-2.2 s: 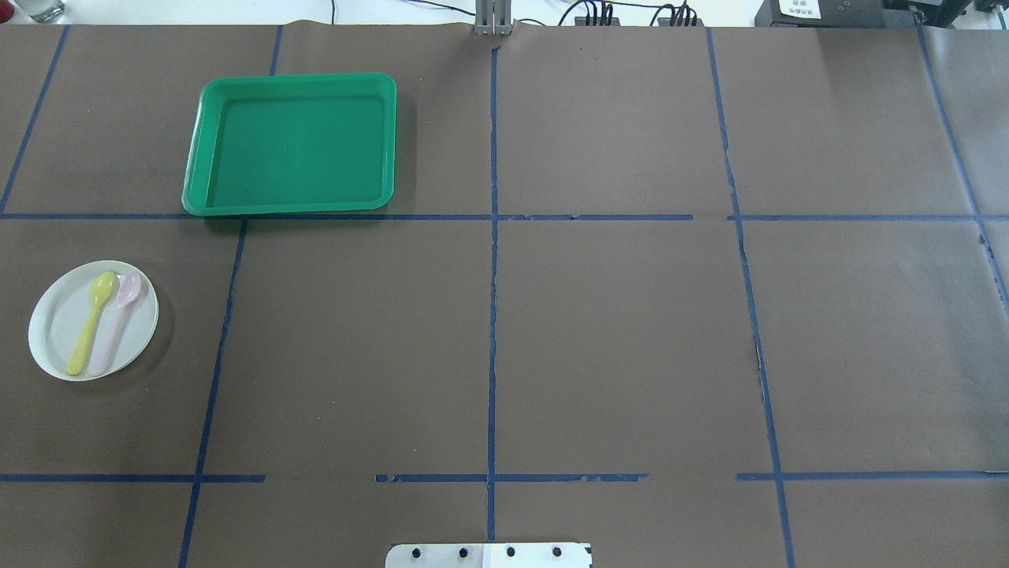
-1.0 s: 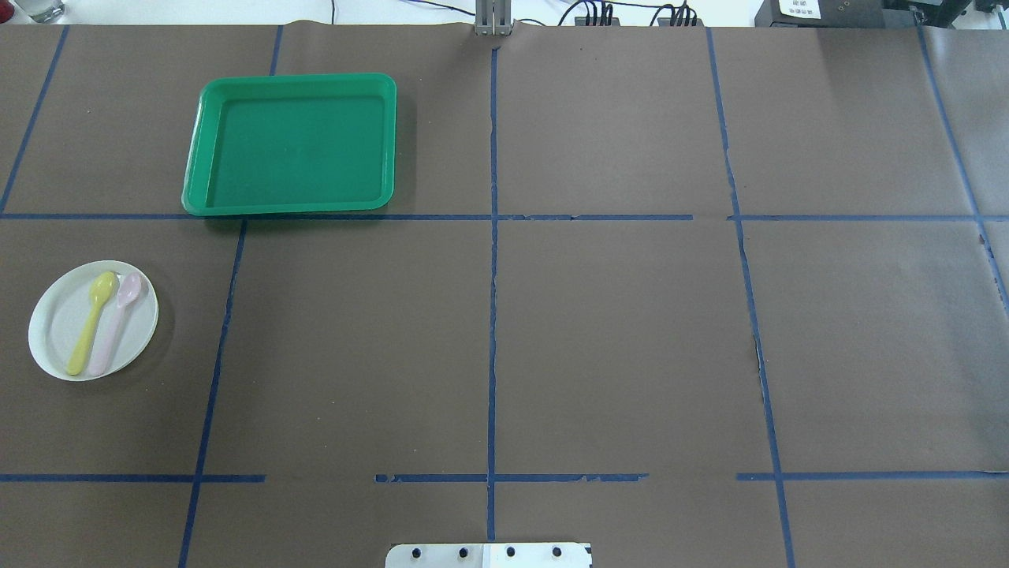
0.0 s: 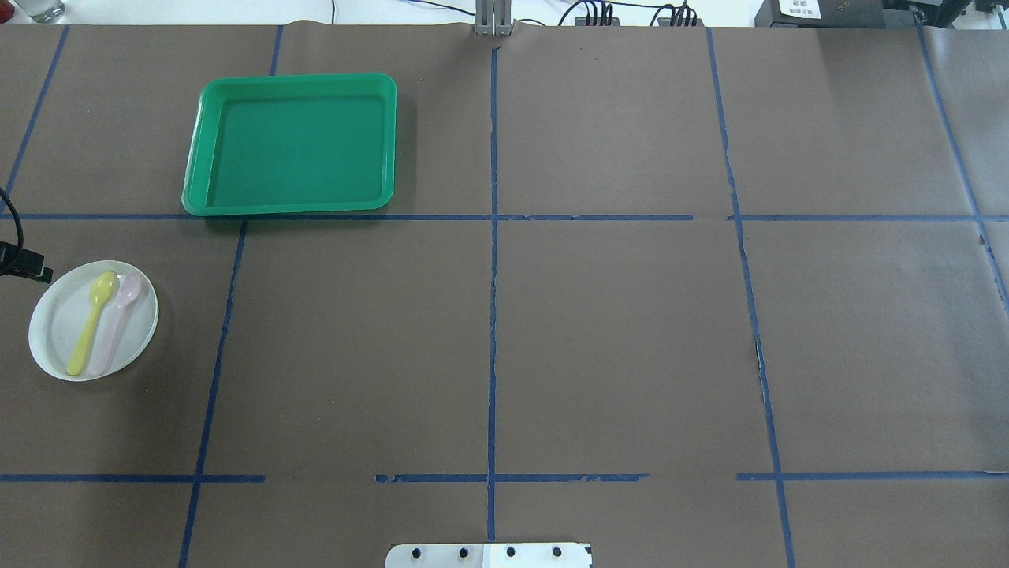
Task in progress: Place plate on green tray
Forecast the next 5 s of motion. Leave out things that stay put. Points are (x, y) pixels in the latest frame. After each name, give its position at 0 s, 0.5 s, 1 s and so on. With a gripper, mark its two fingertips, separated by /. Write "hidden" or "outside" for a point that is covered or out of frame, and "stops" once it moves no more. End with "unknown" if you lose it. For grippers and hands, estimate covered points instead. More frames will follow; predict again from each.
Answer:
white plate: (93, 320) (93, 320) (93, 320) (93, 320) (92, 320) (78, 333) (58, 344) (74, 291) (158, 180) (229, 136) (269, 129)
yellow spoon: (91, 322) (91, 322) (91, 322) (91, 322) (90, 322) (75, 335) (53, 346) (68, 294) (152, 185) (221, 140) (260, 135)
pink spoon: (117, 323) (117, 323) (117, 323) (117, 323) (116, 323) (102, 336) (81, 347) (99, 292) (185, 178) (250, 134) (287, 123)
robot's left gripper: outside/(48, 275) (8, 302)/(63, 303) (27, 309)/(65, 311) (31, 310)/(63, 312) (38, 314)/(52, 315) (32, 332)/(34, 333) (6, 336)/(7, 336) (11, 293)/(12, 293) (97, 191)/(99, 190) (173, 153)/(174, 153) (228, 154)/(229, 153)

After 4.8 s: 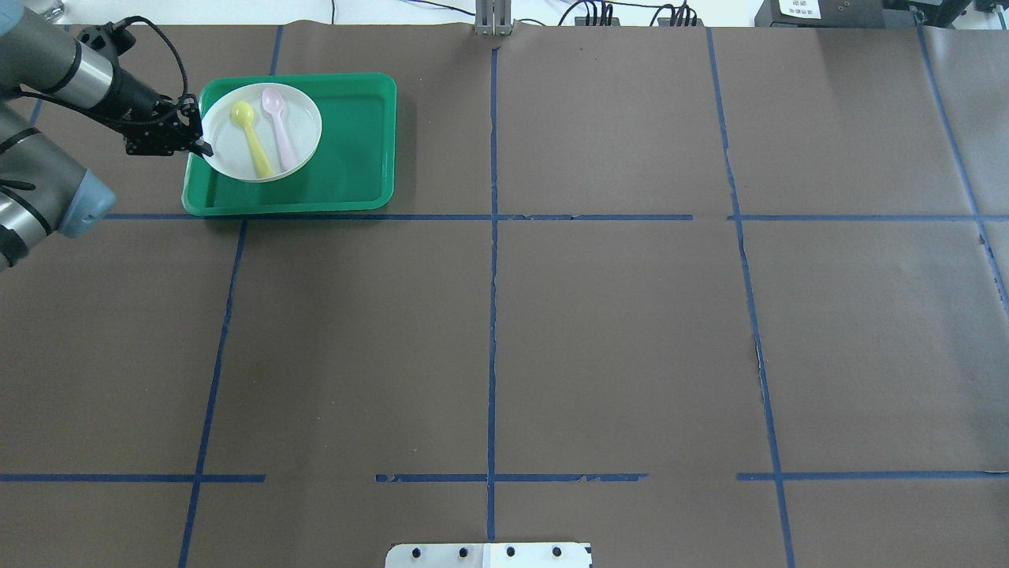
white plate: (260, 133) (281, 124) (294, 135) stops
yellow spoon: (251, 137) (272, 132) (296, 140) stops
pink spoon: (279, 126) (297, 118) (312, 129) stops
robot's left gripper: (207, 154)/(209, 154) (238, 153)/(239, 152) (244, 165)/(254, 157) (224, 163)/(262, 136) (172, 134)/(224, 118) (66, 86)/(130, 95) outside outside outside outside outside

